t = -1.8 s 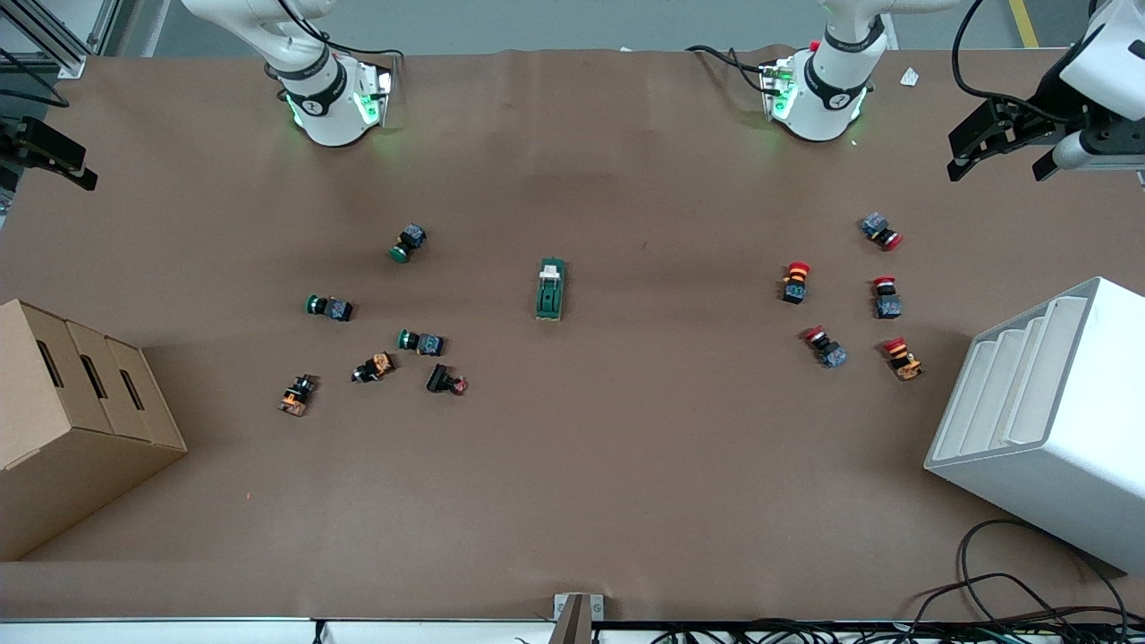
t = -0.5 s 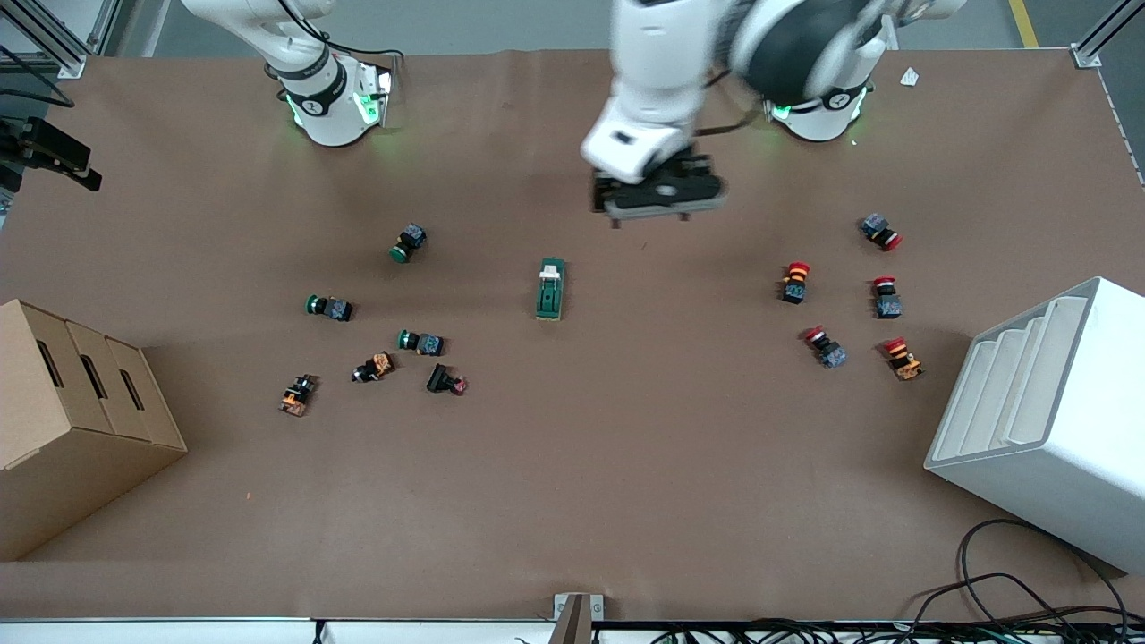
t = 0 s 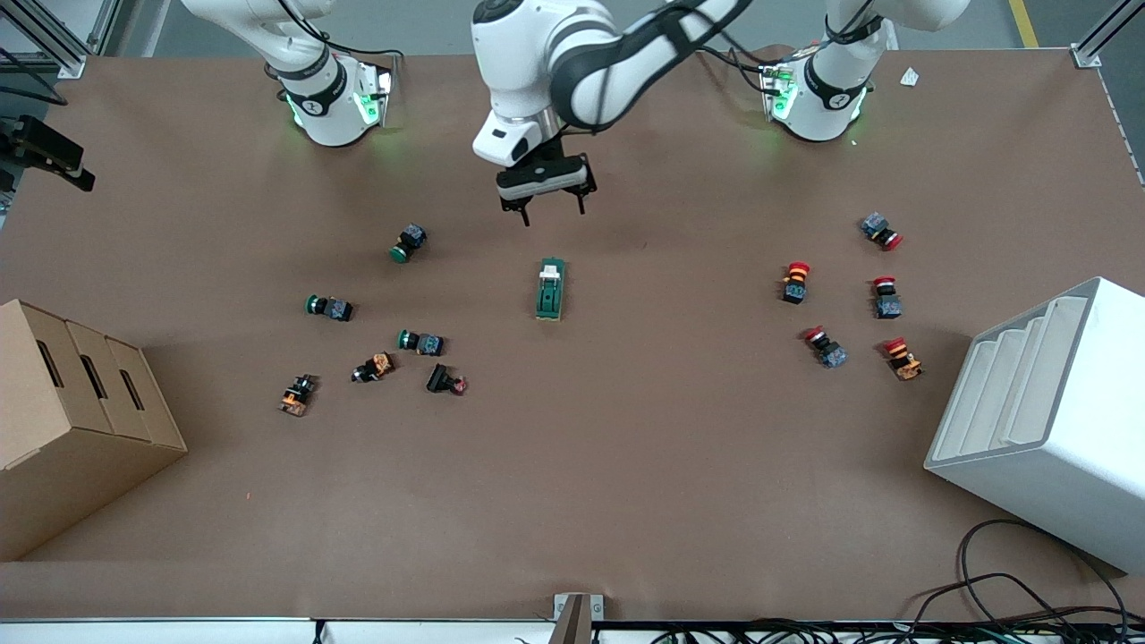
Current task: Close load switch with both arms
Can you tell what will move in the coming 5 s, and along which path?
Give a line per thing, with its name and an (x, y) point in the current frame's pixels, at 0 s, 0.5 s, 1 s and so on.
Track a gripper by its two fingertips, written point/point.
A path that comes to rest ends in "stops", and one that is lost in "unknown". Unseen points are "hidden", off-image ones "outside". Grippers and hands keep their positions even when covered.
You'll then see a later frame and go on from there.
robot's left gripper: (528, 223)/(578, 212) (517, 239)/(562, 231) (523, 250)/(567, 251) (531, 264)/(575, 265) stops
robot's right gripper: (16, 187)/(91, 186) (67, 258)/(134, 258) (152, 282)/(211, 287) (332, 277)/(384, 288) (473, 281)/(520, 292) (507, 289)/(553, 299) (529, 269)/(568, 289) (550, 248)/(581, 279) (556, 260)/(585, 290) (556, 264)/(585, 295) (543, 291)/(572, 324)

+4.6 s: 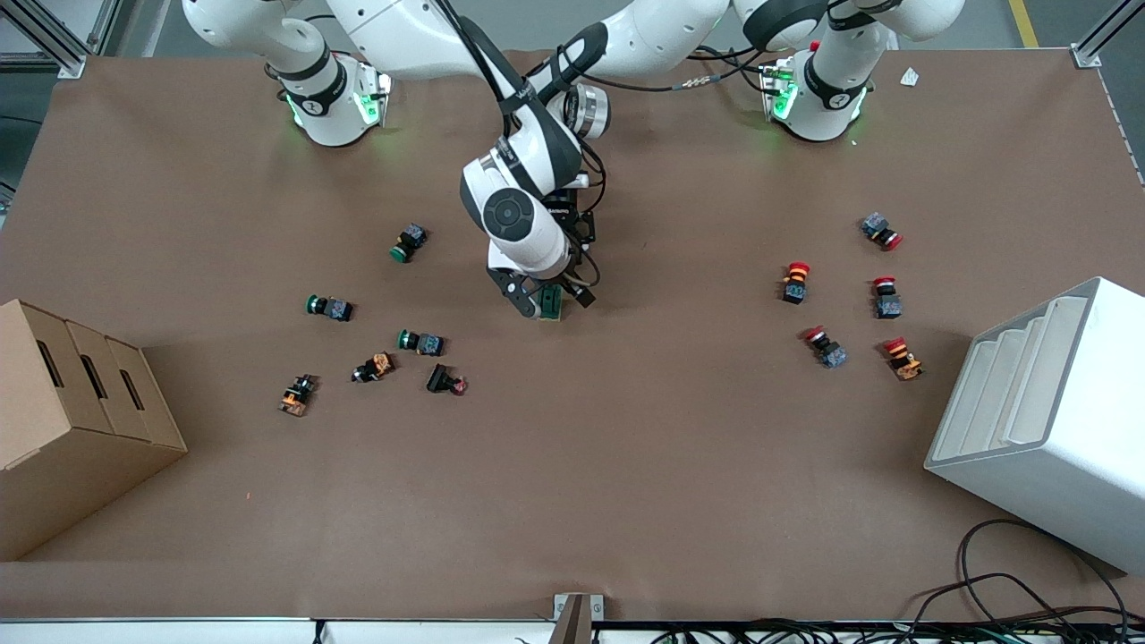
robot's left gripper: (536, 264)/(579, 265) (536, 264)/(579, 265) (536, 264)/(579, 265) (536, 264)/(579, 265) (537, 265)/(580, 264) (541, 265)/(583, 261) (533, 261)/(577, 251) (543, 260)/(597, 241) (673, 297)/(742, 281) (818, 281)/(899, 282) (898, 230)/(977, 238)
robot's right gripper: (556, 264)/(585, 296) (538, 296)/(567, 329) (538, 305)/(568, 336) (539, 313)/(569, 344) (539, 333)/(570, 362) (495, 358)/(531, 383) (284, 361)/(338, 368) (94, 329)/(160, 329) (77, 317)/(145, 314) (86, 310)/(152, 307) (73, 284)/(143, 286)

